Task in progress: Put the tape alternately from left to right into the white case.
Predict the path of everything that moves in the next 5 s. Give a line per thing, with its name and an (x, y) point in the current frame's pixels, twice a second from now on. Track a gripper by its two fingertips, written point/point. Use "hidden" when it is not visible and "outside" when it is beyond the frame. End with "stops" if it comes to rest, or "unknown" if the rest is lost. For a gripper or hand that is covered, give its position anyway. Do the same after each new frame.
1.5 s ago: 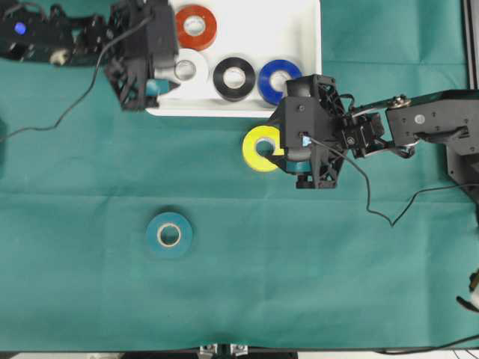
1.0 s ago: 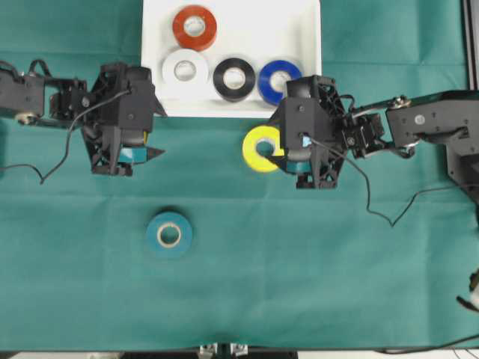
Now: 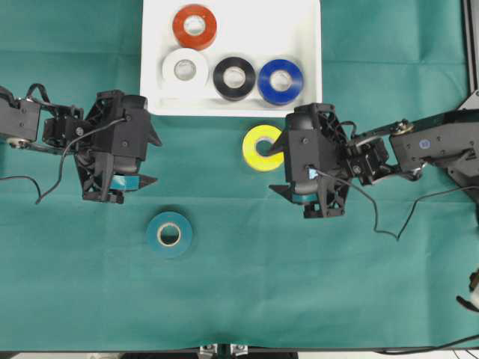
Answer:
yellow tape roll: (264, 148) (264, 148) (264, 148) (264, 147) (262, 142) (260, 134) (261, 129) (262, 127) (266, 104) (274, 58) (280, 41)
robot's right gripper: (271, 189)/(271, 150) (271, 196)/(271, 159) (268, 182)/(270, 146) (264, 172)/(268, 138) (259, 166)/(262, 146) (256, 158)/(257, 143) (260, 152)/(262, 136) (260, 153)/(262, 137) (262, 138)/(265, 122) (270, 80)/(275, 64) (274, 52)/(280, 37)

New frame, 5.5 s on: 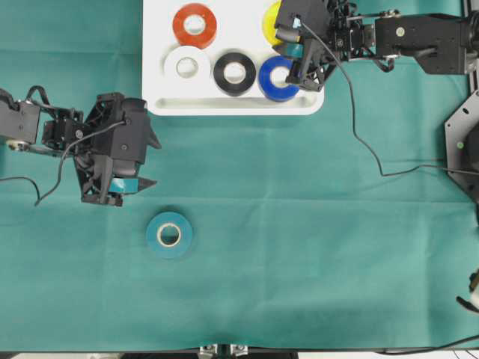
yellow tape roll: (285, 23) (281, 25) (266, 26) stops
robot's left gripper: (161, 139)/(153, 190) (161, 139)/(153, 190) (161, 139)/(153, 190) (160, 147)/(152, 198) (153, 176)/(148, 226) (164, 186)/(166, 234) (163, 187)/(167, 234) (165, 190)/(170, 237) (168, 197)/(172, 235) (171, 216)/(172, 219) (167, 215)/(167, 218)
robot's right gripper: (275, 47)/(282, 33) (276, 57)/(288, 30) (275, 63)/(291, 25) (273, 71)/(288, 33) (269, 93)/(281, 52) (268, 105)/(278, 64) stops

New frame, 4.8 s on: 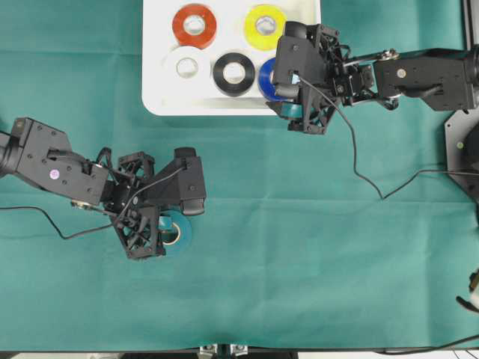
teal tape roll: (169, 233) (157, 232) (154, 220) (157, 197) (181, 136) (205, 81) (227, 39) (238, 19) stops
robot's left gripper: (171, 215)/(171, 219) (160, 213)/(160, 216) (149, 209)/(149, 213) (157, 180)/(157, 184) (172, 118)/(172, 122) (207, 63)/(207, 67) (231, 18)/(232, 22) outside/(243, 1) outside/(242, 4) outside/(231, 26) (212, 46)/(211, 92)
robot's right gripper: (268, 107)/(277, 66) (267, 108)/(277, 67) (267, 109)/(277, 68) (264, 116)/(272, 74) (263, 129)/(268, 86) (263, 132)/(268, 88) stops

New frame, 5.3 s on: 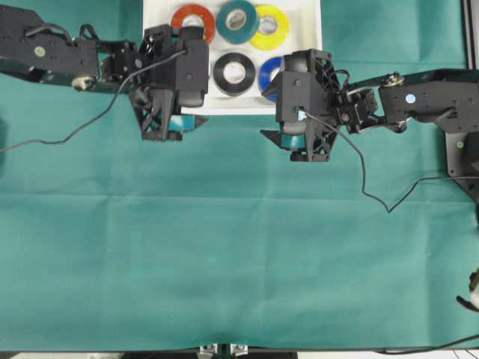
robot's left gripper: (209, 74)/(208, 120) (201, 119)/(195, 164) (199, 128)/(193, 172) (197, 129)/(191, 173) (183, 127)/(177, 171) (155, 123)/(149, 168) (132, 116)/(126, 161) (116, 107)/(111, 154) (99, 105)/(95, 152) (80, 101)/(76, 150) (72, 102)/(68, 150)
robot's right gripper: (262, 136)/(267, 92) (266, 159)/(268, 116) (268, 170)/(269, 127) (268, 171)/(269, 127) (270, 168)/(272, 123) (292, 160)/(294, 114) (319, 155)/(321, 107) (350, 148)/(352, 99) (377, 142)/(379, 93) (386, 136)/(390, 87) (387, 138)/(391, 90)

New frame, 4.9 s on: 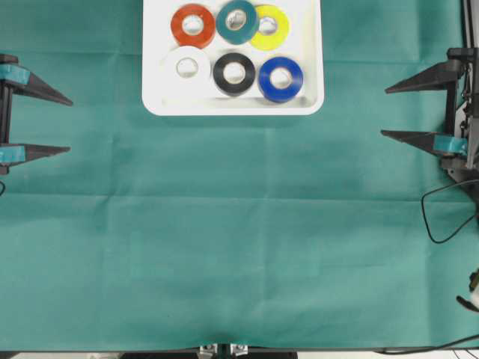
robot's left gripper: (73, 102)/(69, 150) (68, 102)/(64, 150) (67, 103)/(63, 151) (67, 103)/(62, 151) (67, 103)/(63, 151) (67, 103)/(62, 151) (65, 107)/(61, 153) (65, 106)/(61, 153) (50, 100)/(46, 149) (59, 105)/(55, 152) (59, 105)/(55, 152)
robot's right gripper: (387, 137)/(391, 89) (390, 139)/(393, 92) (390, 139)/(393, 92) (390, 140)/(393, 92) (390, 140)/(393, 92) (390, 142)/(392, 94) (390, 144)/(392, 97) (391, 145)/(393, 99) stops

